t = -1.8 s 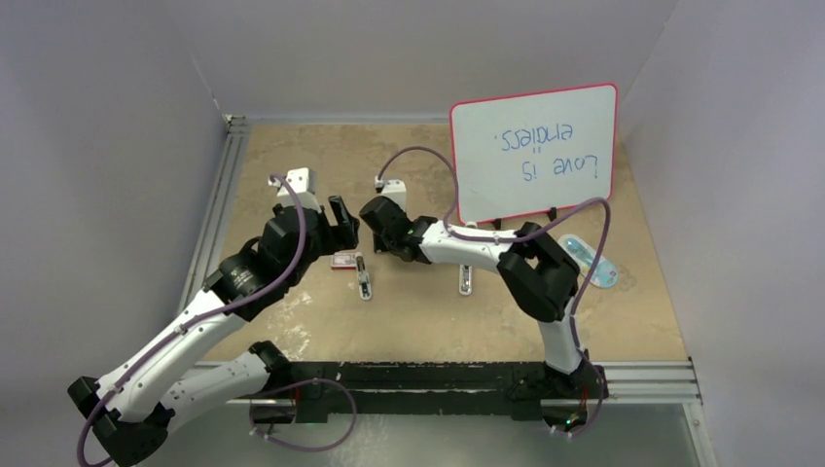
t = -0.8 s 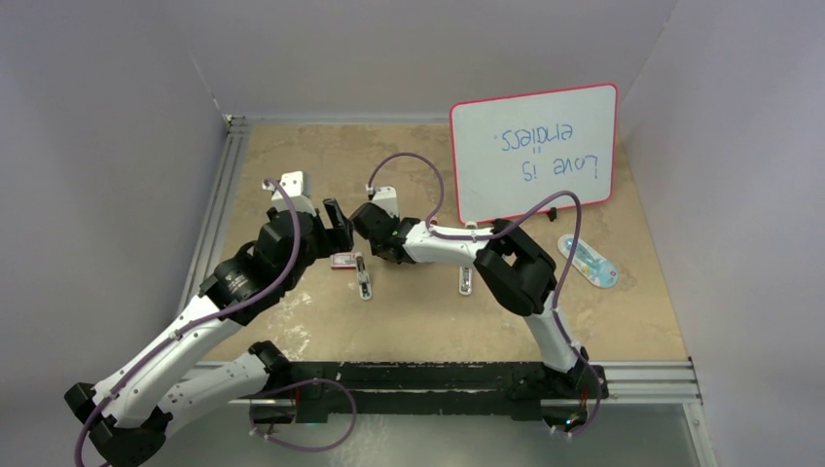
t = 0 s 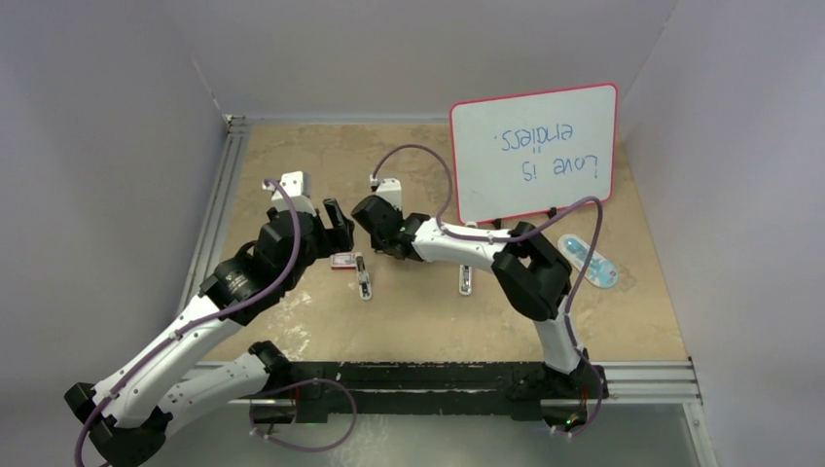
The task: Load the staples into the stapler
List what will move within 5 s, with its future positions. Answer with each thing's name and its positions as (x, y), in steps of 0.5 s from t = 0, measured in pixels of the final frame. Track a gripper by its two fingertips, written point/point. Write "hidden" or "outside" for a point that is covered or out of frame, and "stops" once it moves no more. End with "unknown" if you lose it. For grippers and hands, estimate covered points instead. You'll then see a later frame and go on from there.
robot's left gripper: (317, 226)/(351, 222) (317, 227)/(351, 223) (320, 229)/(354, 225) (321, 229)/(355, 225) (321, 229)/(355, 226) (321, 229)/(355, 226) (321, 231)/(355, 228) (312, 220)/(347, 217) (266, 212)/(305, 202) stops
robot's right gripper: (381, 235)/(384, 234) (397, 258)/(401, 258) (400, 285)/(405, 285) (399, 285)/(408, 283) (401, 286)/(410, 285) (401, 286)/(406, 285) (402, 285)/(405, 285) (384, 271)/(387, 271) (364, 274)/(366, 274) stops

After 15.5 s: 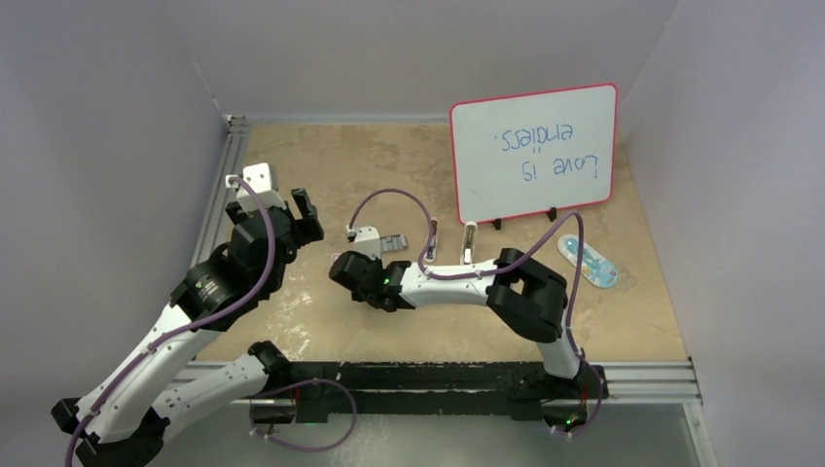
robot's left gripper: (274, 214)/(313, 207) (275, 214)/(314, 207) (275, 214)/(314, 207) (275, 214)/(314, 207) (286, 226)/(323, 219) (318, 277)/(348, 268) (349, 295)/(378, 294) (364, 273)/(382, 277) (366, 284)/(380, 286) (367, 286)/(372, 286) (379, 272)/(385, 274)
robot's right gripper: (357, 284)/(362, 283) (353, 282)/(361, 280) (355, 283)/(362, 281) (359, 289)/(362, 289) (365, 300)/(367, 299) (377, 295)/(386, 293) (396, 289)/(405, 288) (396, 288)/(405, 288) (397, 285)/(406, 285) (396, 286)/(405, 285) (388, 274)/(399, 273)

